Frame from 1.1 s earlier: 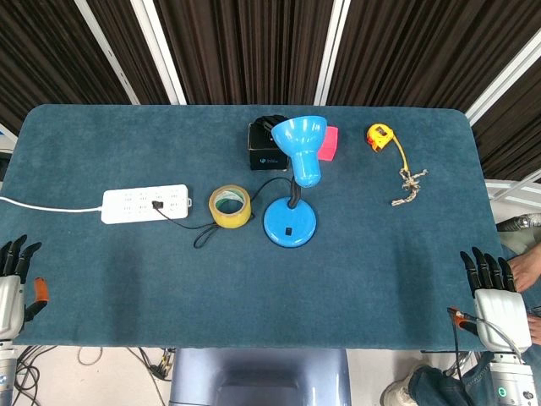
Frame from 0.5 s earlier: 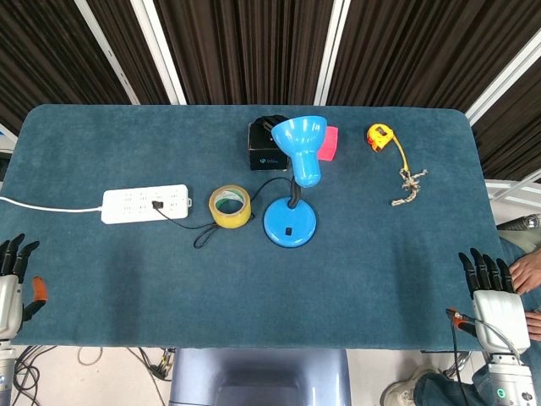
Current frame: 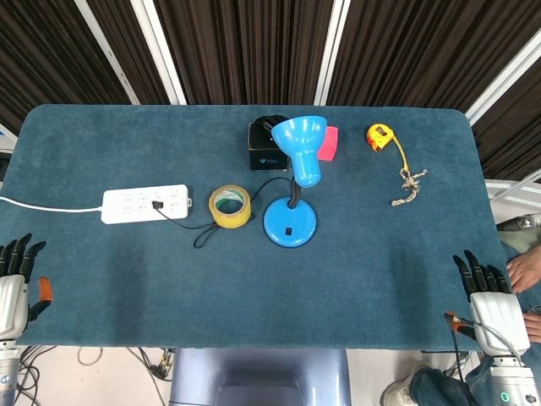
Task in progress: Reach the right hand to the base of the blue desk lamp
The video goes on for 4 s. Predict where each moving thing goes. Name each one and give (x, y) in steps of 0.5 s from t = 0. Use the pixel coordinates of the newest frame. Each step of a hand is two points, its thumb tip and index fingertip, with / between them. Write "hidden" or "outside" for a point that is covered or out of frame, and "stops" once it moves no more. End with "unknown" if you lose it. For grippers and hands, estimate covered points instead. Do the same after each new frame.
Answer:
right robot hand: (449, 312)/(454, 255) (418, 300)/(407, 244) (364, 255)/(348, 224) (332, 258)/(315, 229) (309, 258)/(292, 231) (302, 255)/(287, 230) (304, 258)/(287, 231) (306, 261)/(289, 232) (310, 253)/(296, 227)

